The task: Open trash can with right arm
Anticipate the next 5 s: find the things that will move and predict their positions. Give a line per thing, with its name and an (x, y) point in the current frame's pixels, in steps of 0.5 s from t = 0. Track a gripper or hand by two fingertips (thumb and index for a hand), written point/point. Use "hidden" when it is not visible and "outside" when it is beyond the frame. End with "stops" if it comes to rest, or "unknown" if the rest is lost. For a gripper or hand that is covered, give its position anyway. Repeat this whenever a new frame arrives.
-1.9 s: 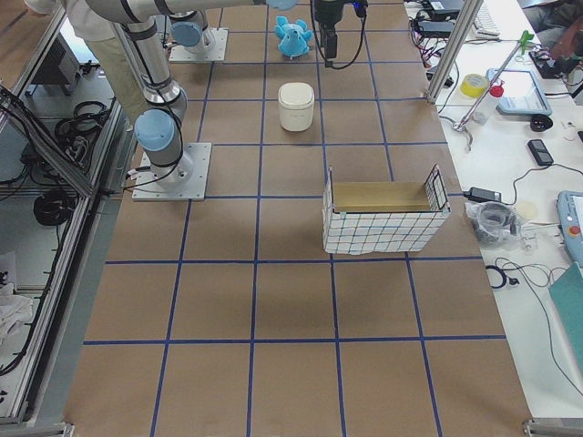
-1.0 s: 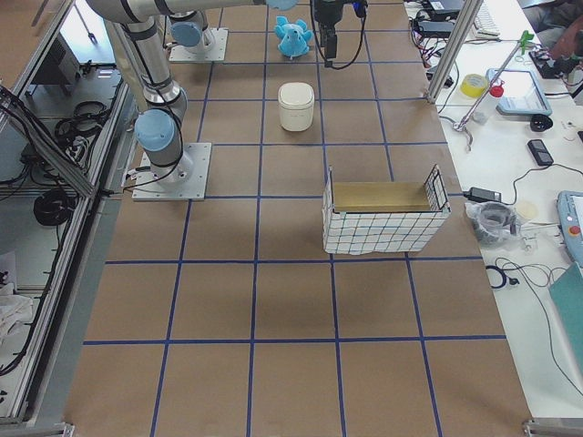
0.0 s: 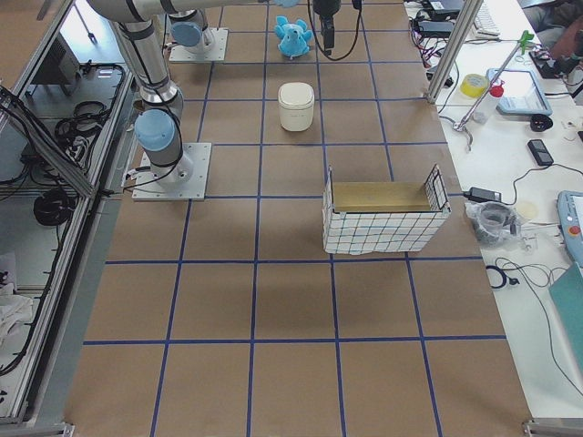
robot's right gripper: (325, 36)/(328, 56) (321, 31)/(323, 47) (304, 55)/(306, 61) (295, 72)/(296, 74) (297, 78)/(297, 78) (300, 84)/(300, 85) (300, 91)/(300, 91) (301, 94)/(301, 94) (303, 95)/(303, 95) (303, 91)/(303, 91) (306, 76)/(306, 77)

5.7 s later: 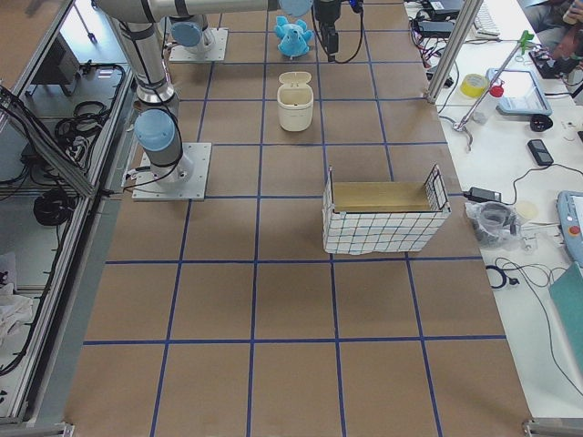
robot's right gripper: (326, 48)/(331, 61) (334, 46)/(341, 63) (338, 53)/(345, 71) (339, 59)/(345, 79) (338, 57)/(344, 77) (338, 48)/(341, 68) (332, 45)/(336, 64) (335, 44)/(340, 64) (333, 51)/(339, 71) (334, 44)/(340, 64) (327, 31)/(332, 50)

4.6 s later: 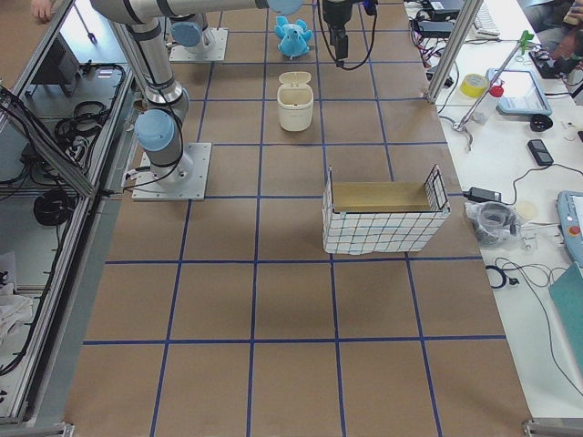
bystander's hand: (36, 18)/(43, 23) outside outside outside (110, 66)/(117, 71) outside outside outside outside outside outside
robot's right gripper: (334, 42)/(339, 62) (327, 31)/(332, 50) (325, 39)/(330, 58) (325, 43)/(330, 62) (325, 46)/(330, 64) (319, 49)/(324, 67) stops

